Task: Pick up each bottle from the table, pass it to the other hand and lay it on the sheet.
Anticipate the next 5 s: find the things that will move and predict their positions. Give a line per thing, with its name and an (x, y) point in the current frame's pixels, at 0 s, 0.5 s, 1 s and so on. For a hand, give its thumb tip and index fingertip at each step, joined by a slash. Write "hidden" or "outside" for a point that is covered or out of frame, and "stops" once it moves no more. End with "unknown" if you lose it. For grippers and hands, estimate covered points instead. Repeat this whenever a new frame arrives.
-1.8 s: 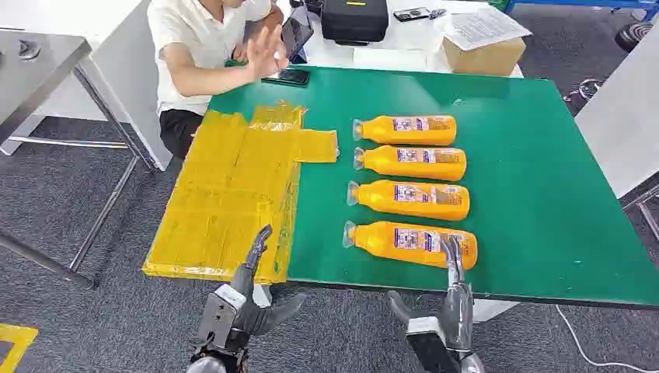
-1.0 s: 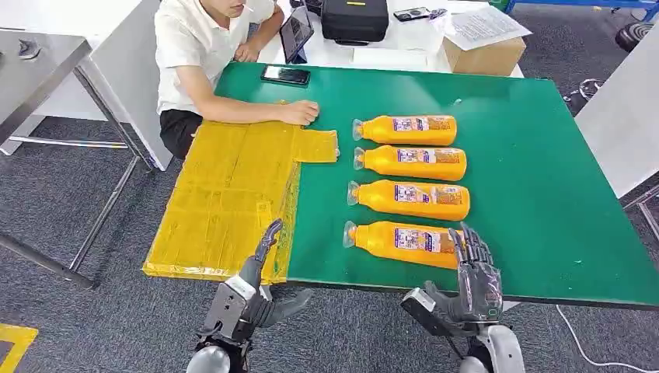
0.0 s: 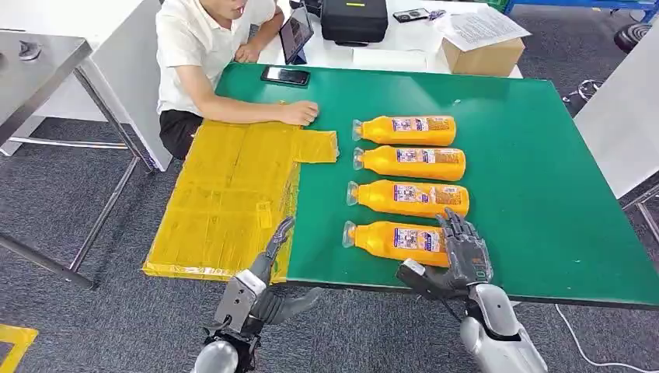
orange detergent bottle: (414, 244) (415, 239) (417, 233) (421, 226) (383, 232) (316, 244) (281, 237) (266, 226) (264, 213) (268, 210) (268, 215)
left robot hand: (320, 291)/(293, 217) (320, 289)/(292, 217) (320, 287)/(291, 216) (321, 285)/(292, 214) (322, 286)/(303, 222) (322, 277)/(307, 223) (312, 261)/(295, 219) (295, 246)/(270, 216) (285, 234)/(253, 198) (274, 234)/(261, 191) (264, 241)/(272, 189)
right robot hand: (420, 270)/(439, 215) (423, 264)/(437, 217) (428, 258)/(440, 218) (438, 254)/(450, 219) (400, 268)/(408, 229) (338, 286)/(342, 237) (306, 295)/(307, 232) (296, 300)/(300, 231) (302, 312)/(308, 246) (305, 307)/(320, 236) (301, 297)/(327, 219)

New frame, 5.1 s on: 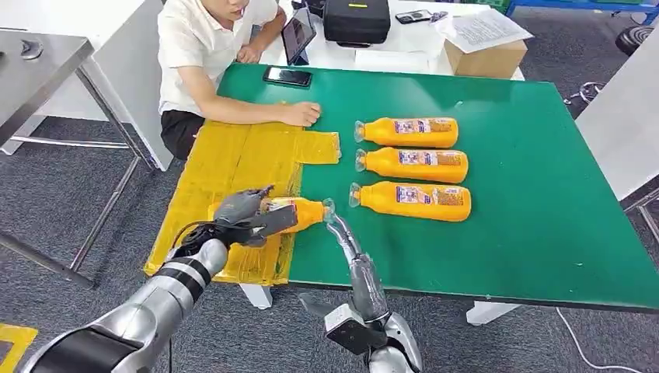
orange detergent bottle: (268, 216) (271, 218) (273, 218) (273, 218) (273, 218) (265, 200) (262, 166) (265, 109) stops
orange detergent bottle: (412, 201) (412, 201) (412, 201) (419, 204) (432, 240) (429, 233) (426, 228) (424, 227) (396, 221) (369, 219) (326, 233)
left robot hand: (264, 242)/(273, 186) (285, 233)/(291, 168) (318, 234)/(308, 165) (316, 250)/(267, 176) (314, 253)/(265, 188) (322, 257)/(276, 189) (328, 259)/(285, 189) (334, 258)/(291, 186) (308, 250)/(281, 205) (311, 260)/(283, 213) (324, 261)/(289, 218)
right robot hand: (301, 297)/(327, 219) (307, 299)/(334, 228) (318, 301)/(347, 235) (398, 291)/(417, 235) (448, 278)/(460, 227) (446, 261)/(461, 209) (446, 250)/(460, 201) (449, 247)/(456, 209) (408, 258)/(410, 212) (374, 264)/(387, 217) (331, 279)/(347, 236)
human hand on the left: (312, 105)/(320, 111) (312, 105)/(320, 111) (328, 137)/(334, 149) (367, 184)/(376, 200) (378, 219)/(384, 238) (318, 196)/(331, 212) (286, 158)/(301, 171) (295, 98)/(308, 109) (303, 158)/(308, 167) stops
human hand on the right: (243, 49)/(238, 59) (242, 47)/(238, 57) (236, 48)/(236, 59) (234, 58)/(240, 69) (238, 60)/(243, 70) (234, 60)/(240, 70) (226, 60)/(230, 71) (212, 62)/(210, 72) (200, 73)/(197, 83) (208, 78)/(204, 91) (209, 79)/(204, 91)

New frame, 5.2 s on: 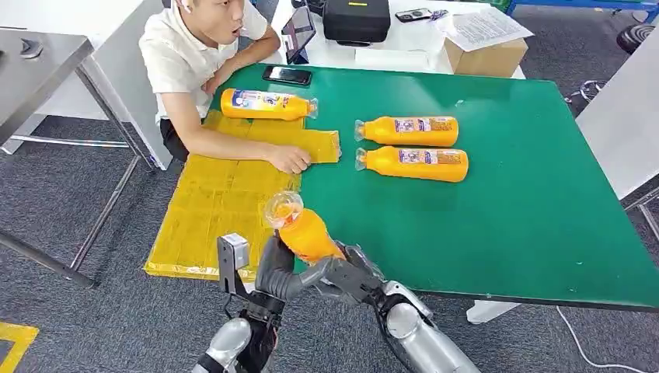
orange detergent bottle: (309, 239) (300, 238) (291, 234) (258, 225) (253, 219) (251, 219) (255, 230) stops
orange detergent bottle: (413, 163) (413, 163) (413, 163) (413, 163) (413, 163) (413, 163) (413, 163) (413, 163) (413, 163) (425, 208) (431, 226)
left robot hand: (329, 262)/(291, 221) (324, 252)/(285, 217) (315, 244)/(273, 213) (277, 225)/(239, 204) (265, 233)/(259, 196) (261, 242)/(275, 192) (272, 250)/(289, 195) (291, 243)/(293, 186) (316, 221)/(281, 156) (315, 242)/(274, 177) (323, 256)/(282, 186)
right robot hand: (314, 285)/(332, 243) (310, 288)/(324, 242) (307, 294)/(321, 240) (315, 314)/(328, 239) (384, 292)/(413, 210) (417, 278)/(451, 192) (402, 277)/(425, 193) (390, 278)/(412, 197) (372, 286)/(397, 206) (425, 268)/(458, 214) (447, 262)/(474, 210)
human hand on the left: (305, 154)/(310, 162) (305, 154)/(310, 162) (304, 154)/(309, 162) (304, 151)/(309, 159) (304, 136)/(310, 143) (305, 128)/(311, 134) (305, 128)/(311, 134) (319, 131)/(325, 140) (354, 140)/(361, 156) (372, 182)/(376, 200) (362, 185)/(364, 209)

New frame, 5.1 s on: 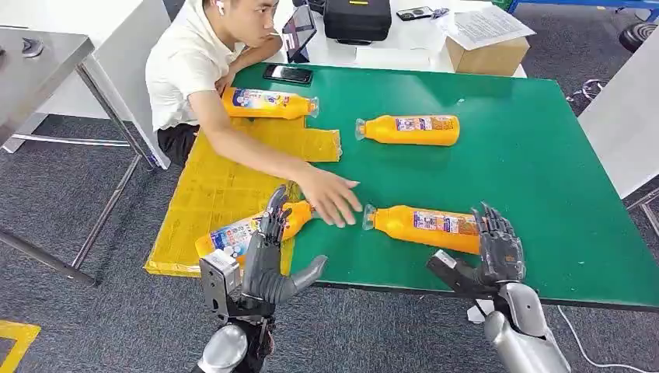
orange detergent bottle: (255, 235) (247, 175) (259, 138) (258, 136) stops
orange detergent bottle: (431, 228) (424, 219) (424, 217) (385, 223) (346, 228) (313, 234) (293, 235) (278, 228) (230, 200) (245, 219) (250, 222)
left robot hand: (325, 258)/(284, 186) (333, 256)/(293, 183) (337, 254)/(299, 181) (336, 259)/(300, 195) (335, 264)/(302, 208) (335, 269)/(302, 218) (321, 266)/(291, 207) (309, 246)/(272, 209) (265, 210)/(214, 190) (257, 236)/(248, 196) (255, 243)/(263, 196)
right robot hand: (449, 262)/(474, 209) (432, 243)/(446, 191) (438, 238)/(441, 202) (402, 250)/(403, 209) (366, 262)/(366, 215) (336, 273)/(333, 222) (311, 277)/(313, 225) (288, 286)/(299, 218) (294, 315)/(304, 235) (326, 303)/(327, 231) (336, 295)/(334, 225)
human hand on the left: (358, 183)/(360, 209) (270, 163)/(286, 173) (281, 126)/(290, 143) (277, 143)/(285, 157) (272, 160)/(279, 170) (269, 174)/(275, 181) (268, 172)/(274, 179) (267, 172)/(273, 178) (257, 141)/(263, 148) (239, 111)/(247, 121) (245, 107)/(252, 116)

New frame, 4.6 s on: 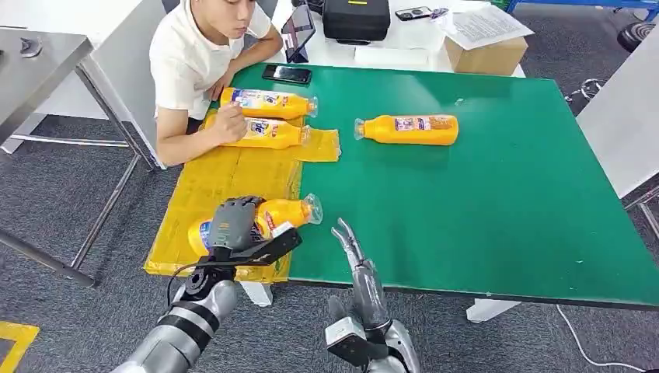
orange detergent bottle: (251, 226) (250, 221) (253, 224) (260, 228) (266, 232) (269, 234) (269, 234) (269, 234) (267, 231) (262, 225) (250, 180)
orange detergent bottle: (408, 131) (408, 131) (408, 131) (408, 131) (408, 131) (408, 131) (416, 156) (430, 198) (437, 221) (433, 218) (431, 217)
left robot hand: (257, 244)/(259, 199) (254, 242)/(264, 196) (262, 247)/(278, 199) (283, 237)/(291, 181) (304, 227)/(304, 164) (314, 234)/(289, 162) (318, 261)/(281, 185) (327, 279)/(292, 202) (340, 283)/(307, 204) (352, 282)/(321, 199) (356, 281)/(326, 197)
right robot hand: (334, 299)/(333, 229) (337, 294)/(335, 225) (343, 286)/(340, 222) (344, 287)/(341, 223) (345, 288)/(342, 224) (368, 280)/(384, 218) (439, 264)/(464, 208) (482, 253)/(497, 201) (475, 248)/(483, 196) (444, 243)/(456, 192) (438, 238)/(451, 192)
human hand on the left: (236, 105)/(244, 116) (247, 107)/(254, 116) (244, 116)/(252, 125) (251, 124)/(258, 132) (258, 131)/(263, 138) (319, 128)/(327, 126) (366, 156)/(381, 144) (373, 196)/(394, 183) (352, 213)/(373, 207) (294, 208)/(308, 217) (271, 165)/(281, 182)

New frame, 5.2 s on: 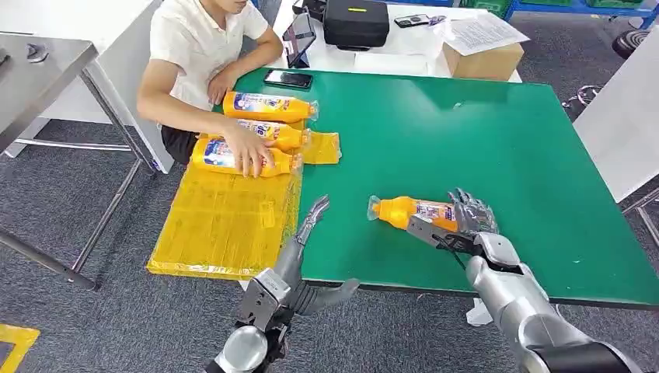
orange detergent bottle: (430, 216) (437, 219) (410, 226) (334, 233) (299, 229) (284, 227) (265, 217) (243, 206) (262, 219) (274, 224) (277, 229)
left robot hand: (357, 281)/(327, 197) (350, 274)/(317, 194) (339, 265)/(300, 197) (338, 267)/(299, 215) (329, 261)/(288, 214) (313, 251)/(273, 217) (292, 238)/(250, 210) (271, 224)/(226, 200) (266, 241)/(258, 203) (264, 248)/(282, 201) (272, 254)/(293, 201)
right robot hand: (438, 236)/(451, 193) (448, 242)/(455, 208) (421, 261)/(422, 217) (345, 281)/(354, 226) (315, 283)/(322, 224) (298, 291)/(312, 227) (314, 294)/(329, 230) (338, 296)/(354, 232) (363, 292)/(368, 228) (371, 281)/(367, 221) (372, 277)/(363, 217)
human hand on the left: (266, 144)/(274, 163) (251, 96)/(260, 109) (234, 56)/(244, 63) (238, 45)/(248, 50) (238, 40)/(248, 44) (241, 37)/(251, 42) stops

